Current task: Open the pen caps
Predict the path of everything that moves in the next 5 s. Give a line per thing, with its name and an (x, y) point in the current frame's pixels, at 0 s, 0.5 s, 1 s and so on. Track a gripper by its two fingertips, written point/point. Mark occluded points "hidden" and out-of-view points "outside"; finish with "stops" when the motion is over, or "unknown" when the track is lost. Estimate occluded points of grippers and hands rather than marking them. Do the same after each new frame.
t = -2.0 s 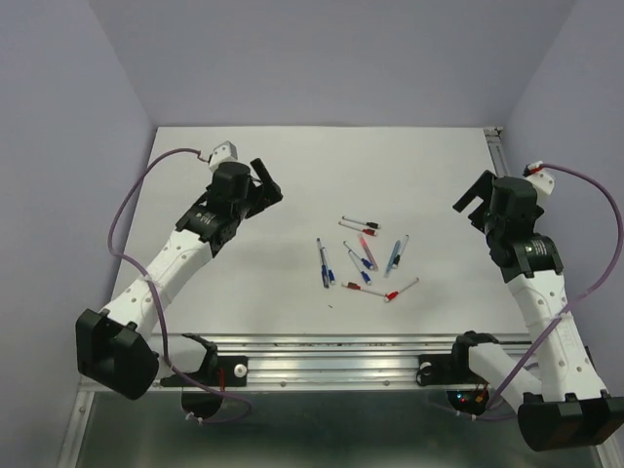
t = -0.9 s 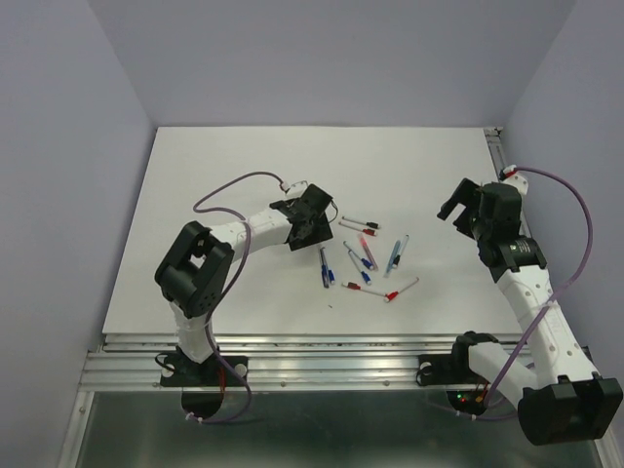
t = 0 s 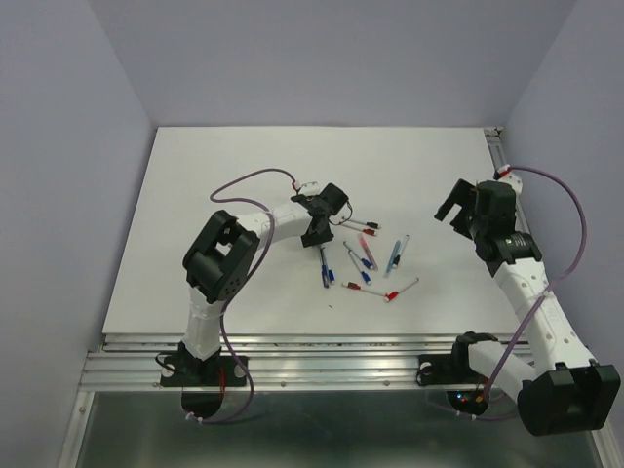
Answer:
blue ballpoint pen: (323, 262) (321, 263) (312, 256) (312, 227) (313, 213) (311, 207) (316, 205) (307, 253) (313, 223) (300, 199) (302, 189)
slim blue pen cap: (326, 281) (325, 281) (316, 274) (317, 246) (319, 232) (318, 227) (325, 224) (323, 270) (324, 242) (309, 218) (314, 232)
robot's left gripper: (312, 244)/(321, 242) (315, 244)/(317, 243) (306, 240)/(308, 239) (304, 191)/(306, 190) (304, 186)/(306, 185) (302, 183)/(304, 182) (303, 181)/(305, 180) (242, 124)/(242, 124) (256, 177)/(278, 162) (311, 192)/(315, 190) (306, 170)/(307, 169)
robot's right gripper: (442, 207)/(474, 223) (441, 208)/(472, 225) (418, 208)/(447, 219) (333, 245)/(352, 237) (308, 240)/(324, 232) (309, 233)/(313, 231) (318, 233)/(320, 233) (320, 278)/(321, 277) (318, 248)/(320, 247) (303, 224)/(305, 224) (311, 246)/(312, 245)

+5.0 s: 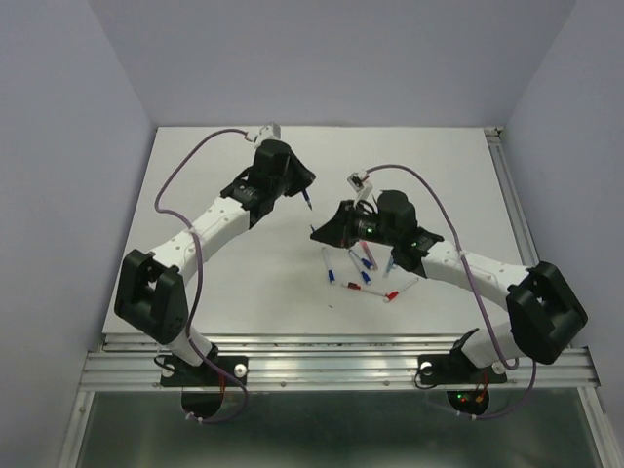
blue ballpoint pen: (302, 189) (276, 153) (269, 191) (266, 198) (267, 201) (272, 211) stops
slim blue pen cap: (314, 232) (328, 258) hidden hidden hidden hidden hidden (459, 252) stops
robot's left gripper: (310, 176)/(311, 175) (278, 139)/(279, 138) (270, 192)/(272, 192) (267, 200)/(268, 200) (266, 200)/(269, 199) (267, 203)/(273, 202) (265, 204)/(277, 202) (266, 208)/(279, 206) (263, 209)/(286, 206) (297, 211)/(325, 210) (315, 252)/(340, 251)
robot's right gripper: (309, 237)/(310, 237) (325, 261)/(327, 261) (407, 212)/(410, 213) (420, 220)/(423, 221) (428, 218)/(431, 220) (458, 238)/(460, 240) (464, 250)/(466, 253) (459, 250)/(466, 256) (453, 239)/(475, 260) (439, 220)/(465, 238) (443, 214)/(465, 235)

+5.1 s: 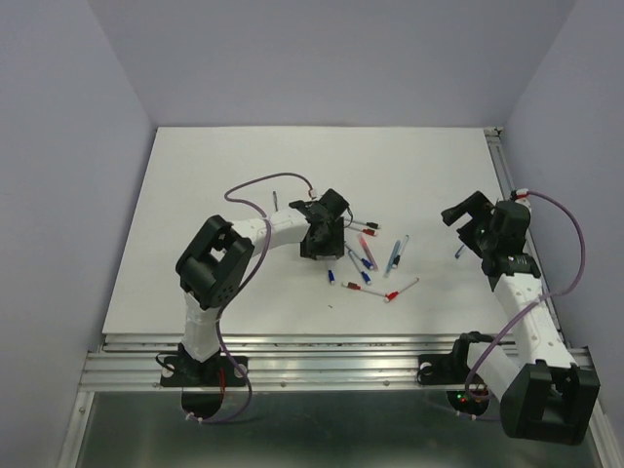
white marker with blue tip: (328, 265) (323, 265) (320, 247) (319, 227) (319, 224) (320, 224) (281, 178) (275, 220) (274, 234) stops
blue marker cap: (331, 278) (322, 278) (320, 260) (322, 240) (325, 237) (326, 237) (348, 281) (401, 261) hidden (452, 278) (452, 278)
robot's left gripper: (316, 257)/(338, 256) (324, 259)/(324, 259) (316, 244)/(317, 243) (318, 216)/(319, 216) (316, 216)/(317, 216) (316, 215)/(317, 214) (280, 162)/(281, 162) (272, 222)/(273, 221) (273, 231)/(274, 230) (268, 232)/(282, 227) (268, 226)/(296, 217)
robot's right gripper: (444, 211)/(466, 233) (440, 211)/(462, 231) (373, 242)/(397, 245) (328, 254)/(349, 248) (315, 242)/(329, 239) (318, 246)/(320, 245) (330, 291)/(333, 291) (409, 265)/(413, 267) (442, 275)/(446, 277) (448, 276)/(457, 282) (435, 263)/(463, 282)

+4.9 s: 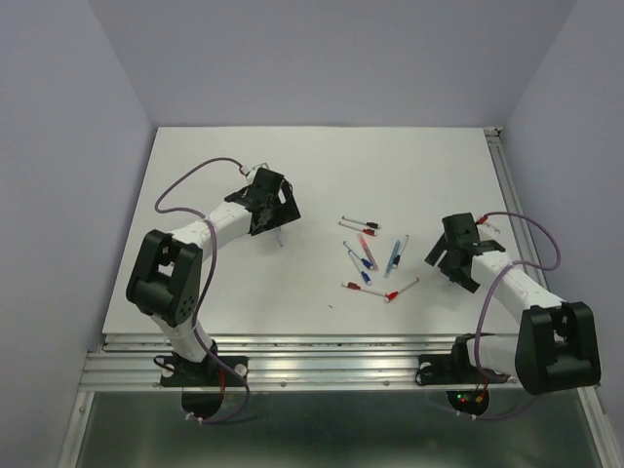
white marker with red tip: (402, 290) (402, 290) (402, 290) (402, 289) (406, 287) (396, 259) (382, 238) (379, 233) (380, 232) (400, 213) (444, 178)
red marker cap: (391, 296) (391, 296) (391, 296) (393, 297) (400, 297) (388, 270) (376, 249) (373, 244) (373, 243) (360, 255) (339, 281)
robot's left gripper: (267, 227)/(295, 217) (271, 220)/(299, 211) (271, 221)/(299, 212) (270, 224)/(298, 216) (271, 222)/(299, 215) (345, 237)/(366, 248) (367, 247)/(385, 259) (372, 251)/(372, 251) (375, 250)/(376, 251) (360, 245)/(362, 246) (340, 289)/(342, 290)
robot's right gripper: (436, 265)/(465, 284) (414, 260)/(440, 279) (406, 278)/(420, 289) (406, 277)/(413, 281) (413, 277)/(415, 279) (403, 245)/(405, 246) (385, 223)/(387, 225) (381, 220)/(382, 221) (375, 225)/(376, 226) (367, 214)/(369, 216) (444, 167)/(446, 169)

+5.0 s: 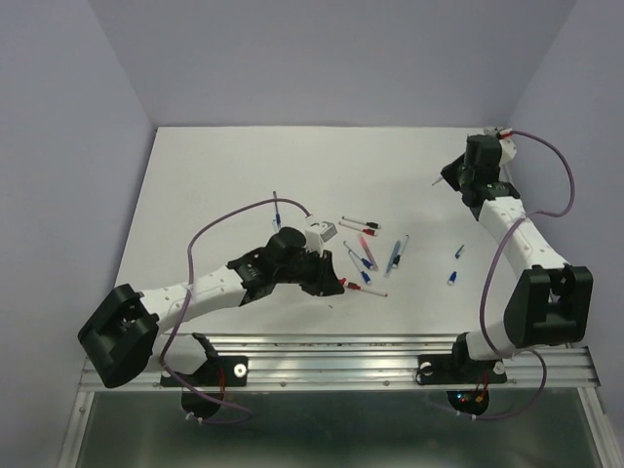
white marker with red tip: (445, 175) (439, 216) (439, 259) (409, 254) (335, 240) hidden hidden hidden (282, 244) (282, 244) hidden
red marker cap: (340, 283) (325, 259) hidden hidden hidden hidden hidden hidden hidden (425, 279) (425, 279)
robot's left gripper: (341, 288)/(343, 289) (319, 256)/(322, 256) (306, 248)/(309, 248) (304, 248)/(307, 248) (296, 247)/(299, 247) (293, 252)/(296, 252) (311, 251)/(314, 251) (392, 253)/(395, 254) (421, 274)/(428, 278) (407, 268)/(427, 280) (323, 251)/(348, 257)
robot's right gripper: (443, 168)/(445, 170) (441, 217)/(443, 219) (439, 257)/(442, 259) (412, 245)/(415, 247) (324, 232)/(326, 233) (298, 236)/(309, 237) (346, 192)/(373, 205) (441, 200)/(465, 223) (447, 199)/(471, 224) (446, 201)/(470, 226) (399, 227)/(428, 237)

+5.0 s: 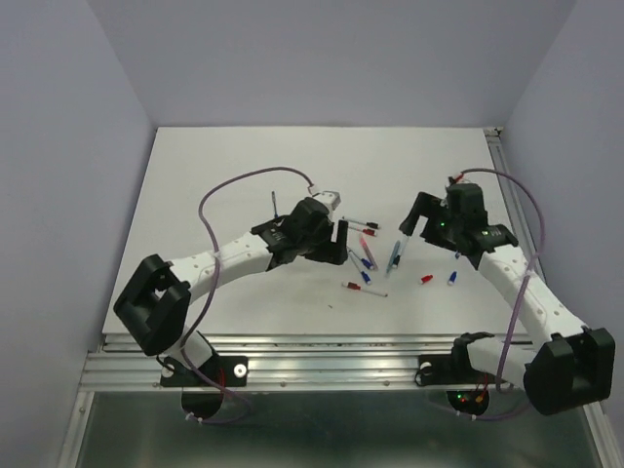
white marker with red-and-black cap: (365, 290) (365, 290) (365, 290) (360, 295) (342, 296) (335, 276) (331, 269) (328, 263) (328, 259) (329, 251) (330, 247)
robot's left gripper: (323, 251)/(347, 257) (296, 253)/(324, 254) (295, 252)/(322, 253) (294, 253)/(322, 254) (294, 253)/(322, 253) (306, 250)/(331, 247) (315, 251)/(330, 249) (327, 246)/(328, 246) (327, 244)/(328, 244) (325, 234)/(327, 233) (318, 225)/(321, 223)
robot's right gripper: (399, 227)/(428, 237) (350, 290)/(379, 278) (349, 301)/(376, 289) (352, 303)/(363, 297) (344, 304)/(346, 304) (333, 275)/(335, 275) (328, 270)/(330, 269) (326, 265)/(329, 264) (323, 264)/(329, 262) (320, 261)/(323, 260) (318, 254)/(320, 254)

